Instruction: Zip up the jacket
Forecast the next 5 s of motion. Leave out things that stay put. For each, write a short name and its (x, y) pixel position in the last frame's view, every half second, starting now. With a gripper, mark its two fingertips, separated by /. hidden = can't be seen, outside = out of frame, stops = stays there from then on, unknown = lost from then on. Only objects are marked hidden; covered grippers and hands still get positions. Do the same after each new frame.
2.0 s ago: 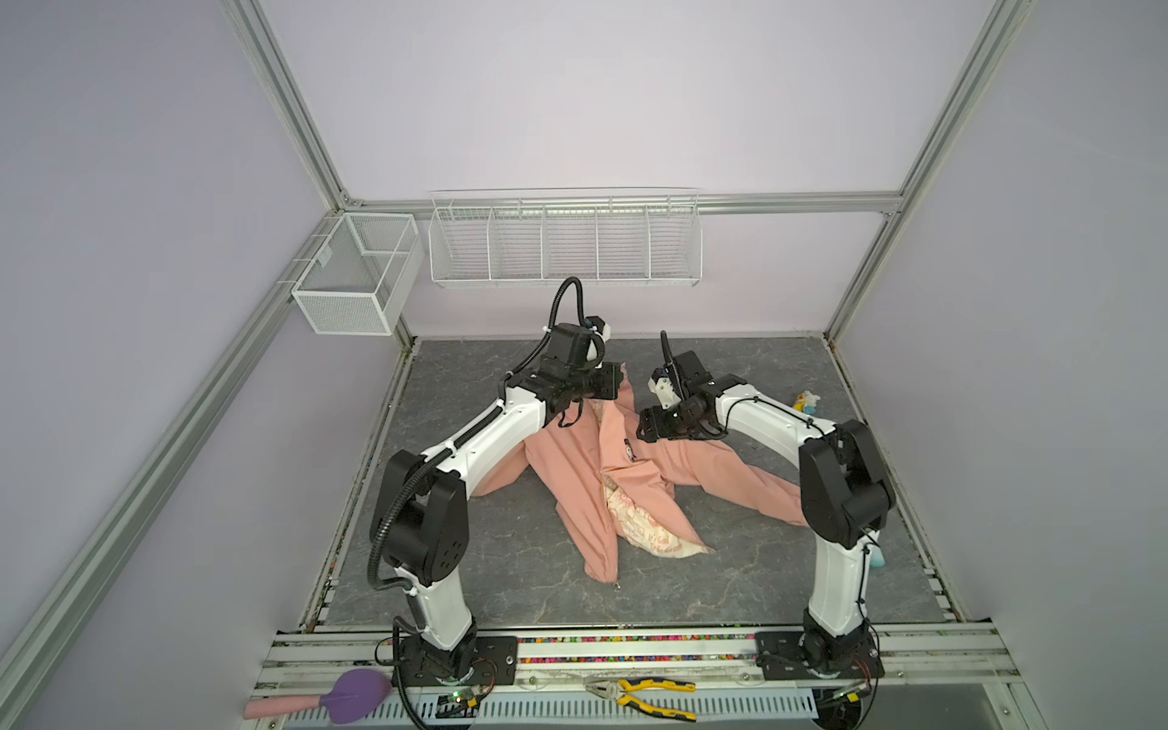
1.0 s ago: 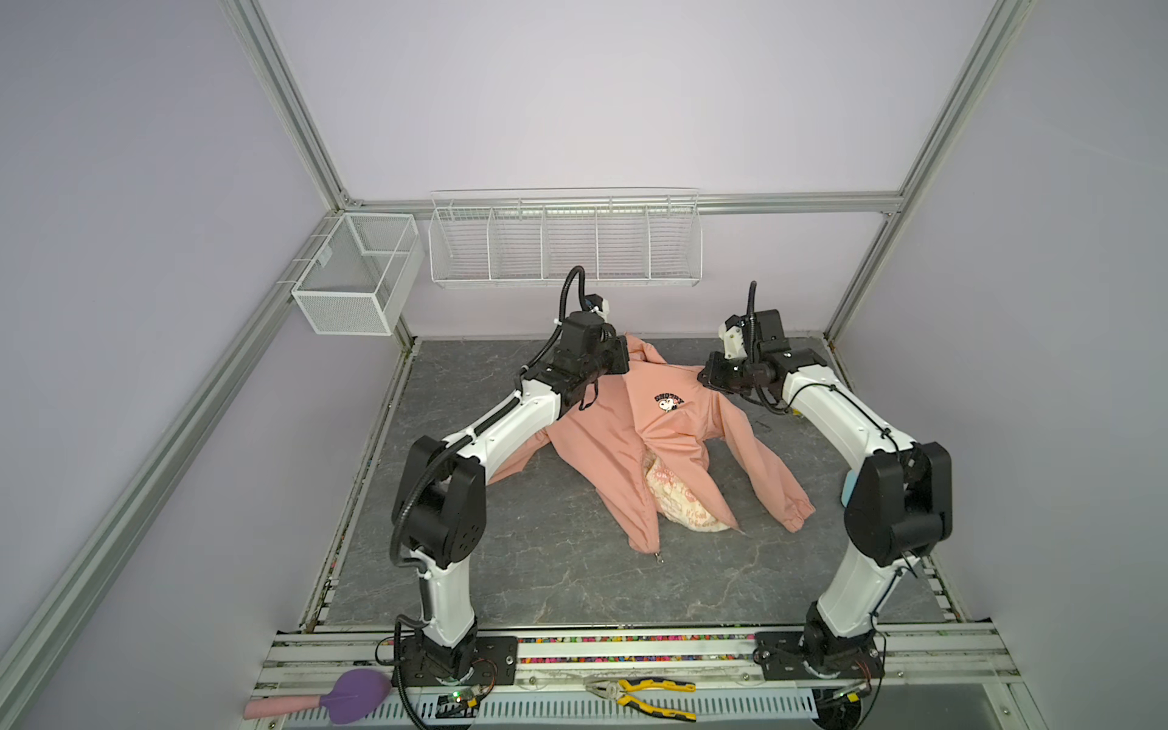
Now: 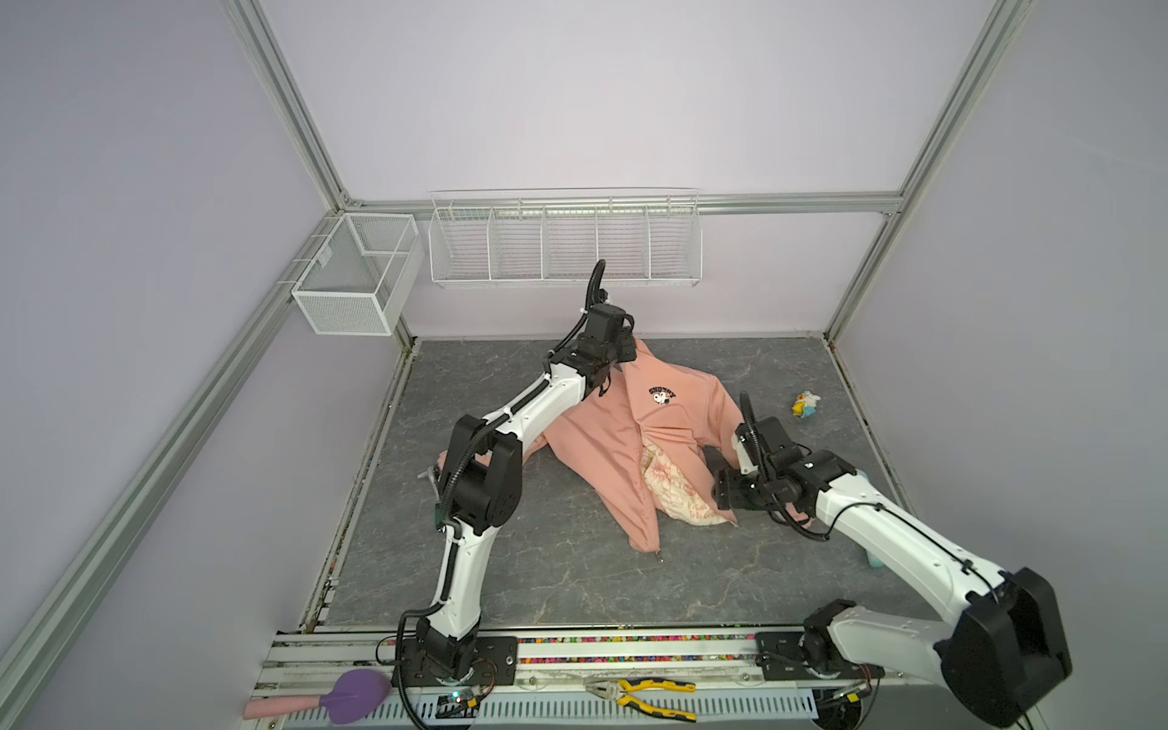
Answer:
left gripper: (631, 360)/(635, 354) (631, 360)/(635, 354) (631, 360)/(635, 354) (631, 360)/(635, 354) (630, 360)/(634, 354) (631, 349)/(636, 343) (629, 353)/(636, 347) (610, 367)/(620, 360) (578, 396)/(589, 387) (574, 454)/(578, 439) (582, 463)/(589, 447)
right gripper: (717, 506)/(714, 491) (707, 531)/(702, 518) (708, 529)/(704, 522) (708, 533)/(704, 527) (714, 531)/(709, 526) (702, 554)/(696, 549) (681, 566)/(676, 561) (668, 558)/(661, 549) (669, 517)/(660, 499) (670, 455)/(666, 439) (660, 448)/(656, 436)

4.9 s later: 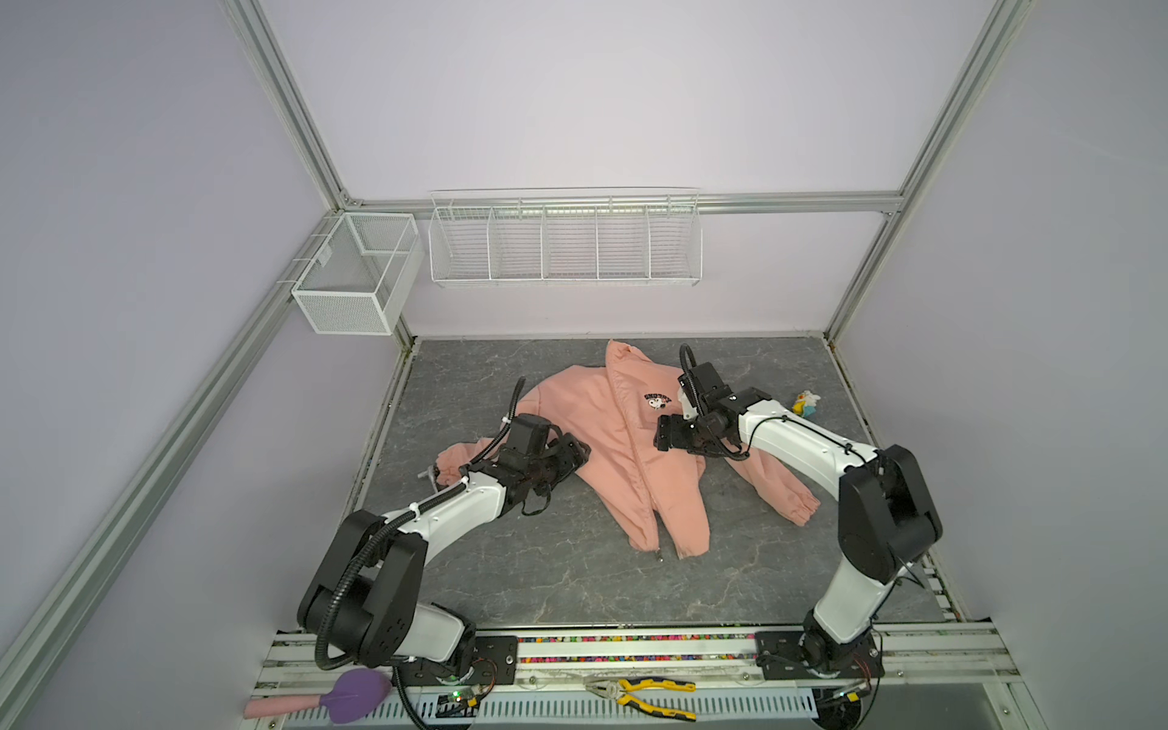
left gripper: (582, 464)/(589, 447) (582, 458)/(586, 449) (564, 465)/(568, 458) (550, 472)/(552, 461) (553, 456)/(553, 442) (571, 424)/(577, 414) (574, 400)/(580, 393) (569, 386)/(576, 380) (559, 404)/(569, 395) (573, 460)/(575, 443) (609, 532)/(613, 514)
right gripper: (659, 449)/(655, 436) (666, 442)/(664, 434) (684, 440)/(683, 433) (686, 435)/(684, 428) (682, 423)/(679, 413) (671, 408)/(667, 399) (681, 399)/(678, 393) (697, 395)/(694, 389) (705, 397)/(701, 387) (697, 455)/(692, 440) (689, 534)/(685, 517)

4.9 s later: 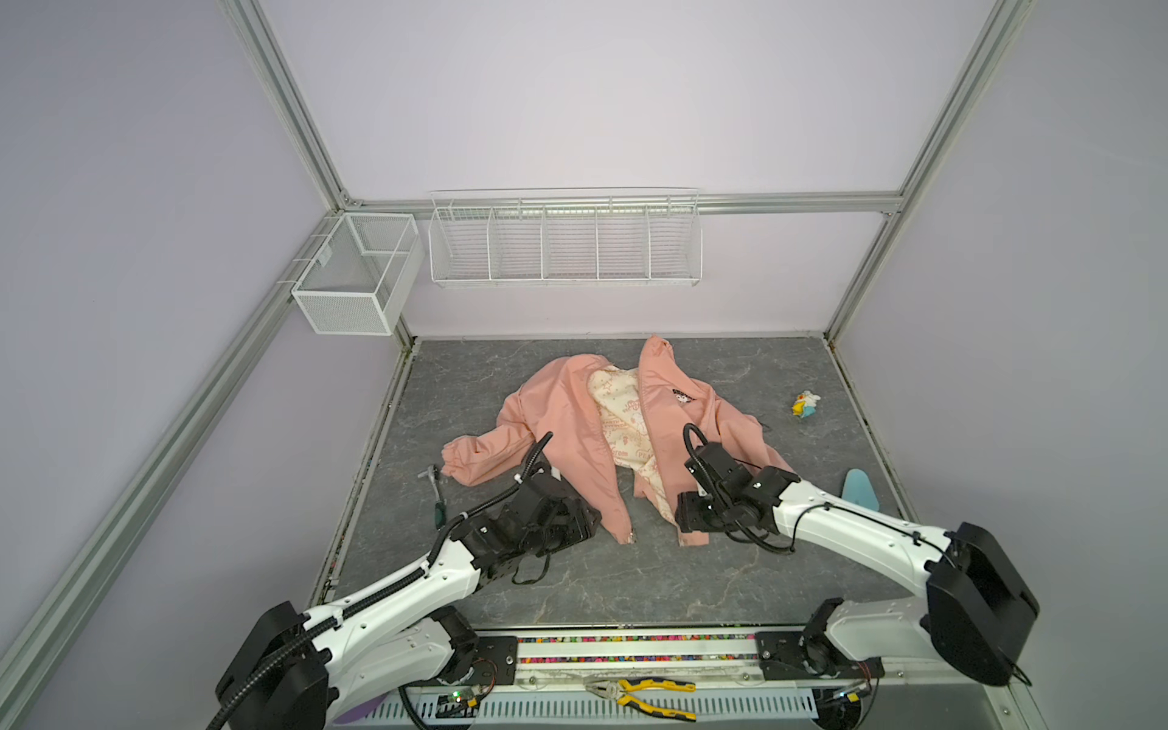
left gripper: (595, 535)/(599, 516) (664, 520)/(672, 504) (684, 518)/(695, 504) (684, 520)/(694, 506) (683, 524)/(692, 509) (683, 527)/(692, 516) (686, 529)/(697, 518) (686, 522)/(692, 516) (660, 480)/(664, 475) (635, 474)/(639, 469) (636, 479)/(640, 474)
right gripper: (681, 531)/(677, 515) (723, 544)/(717, 526) (739, 549)/(735, 529) (740, 550)/(737, 530) (739, 551)/(735, 531) (737, 551)/(734, 531) (737, 551)/(734, 531) (730, 549)/(723, 529) (685, 519)/(674, 500) (624, 513)/(610, 495) (618, 518)/(600, 498)

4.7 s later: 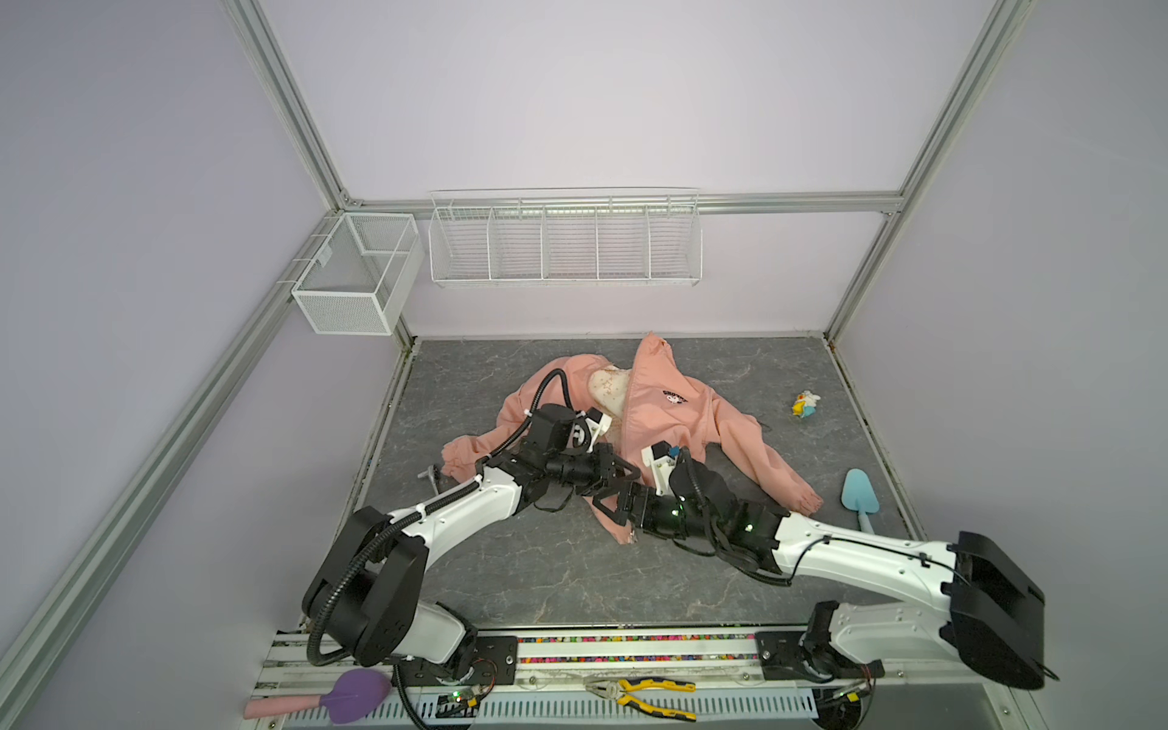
right gripper: (611, 520)/(593, 500) (623, 517)/(606, 496) (635, 514)/(618, 492) (641, 512)/(625, 490) (638, 511)/(624, 490) (628, 510)/(614, 492) (620, 509)/(606, 491) (621, 509)/(607, 491) (624, 509)/(611, 495) (619, 508)/(611, 499) (614, 507)/(610, 500)

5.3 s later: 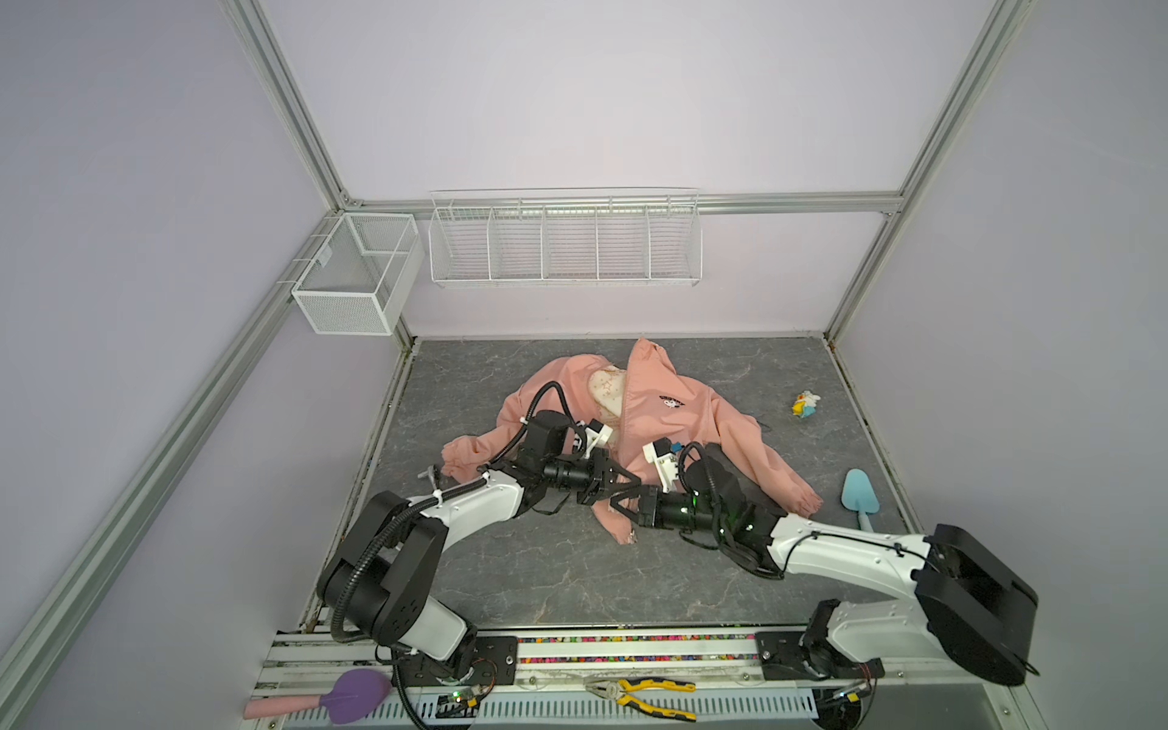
left gripper: (637, 484)/(641, 480) (642, 480)/(645, 477) (649, 485)/(653, 480) (666, 507)/(670, 502) (666, 502)/(670, 496) (666, 502)/(670, 496) (660, 499)/(666, 492) (632, 494)/(643, 482) (593, 499)/(604, 482) (581, 501)/(592, 485) (576, 519)/(586, 504)
right gripper: (613, 506)/(610, 500) (618, 506)/(614, 500) (634, 516)/(631, 508) (650, 527)/(646, 520) (655, 524)/(652, 516) (657, 524)/(653, 516) (659, 521)/(654, 513) (666, 514)/(661, 504) (666, 513)/(661, 500) (668, 514)/(662, 499) (663, 523)/(655, 509)

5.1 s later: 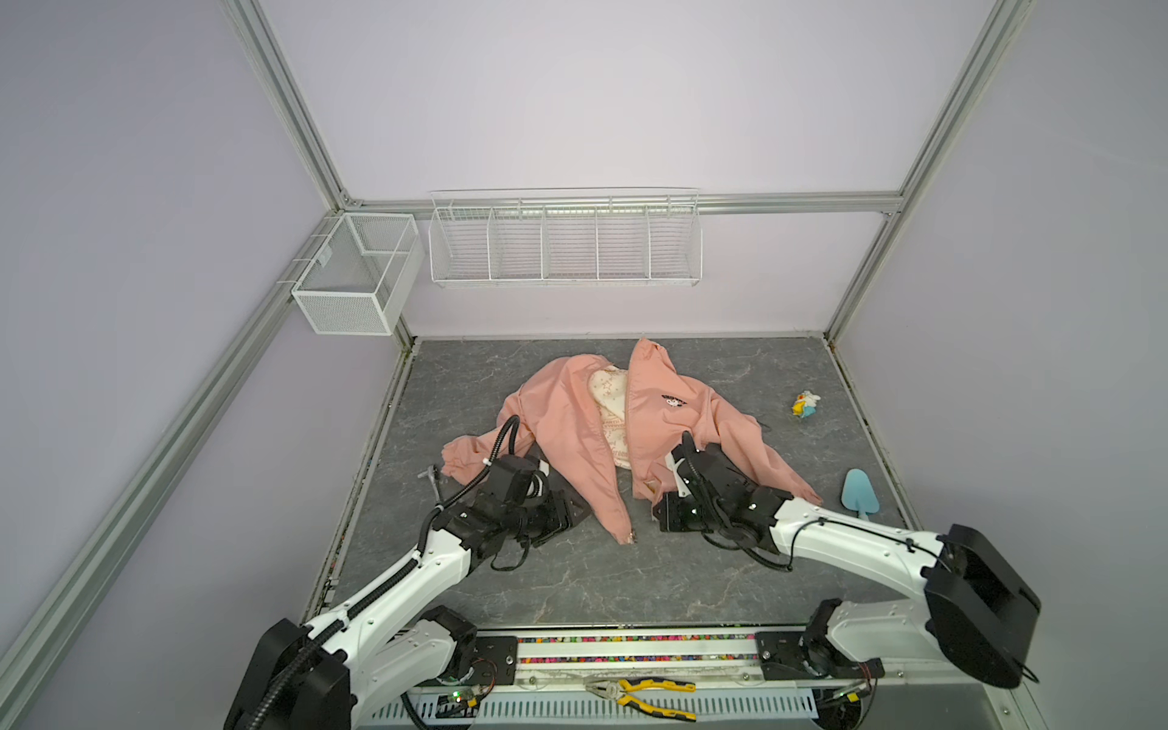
left gripper: (575, 524)/(584, 509) (599, 544)/(611, 527) (606, 537)/(624, 520) (616, 539)/(632, 523) (621, 542)/(634, 528) (622, 540)/(631, 531) (623, 539)/(628, 533) (625, 540)/(631, 534) (626, 542)/(631, 536) (630, 532)/(635, 528) (633, 516)/(637, 511)
right gripper: (661, 526)/(653, 511) (650, 533)/(642, 516) (641, 540)/(633, 526) (641, 542)/(633, 527) (641, 542)/(633, 527) (641, 542)/(633, 527) (641, 542)/(633, 527) (641, 542)/(633, 527) (641, 542)/(633, 527) (646, 537)/(638, 522) (655, 528)/(648, 512)

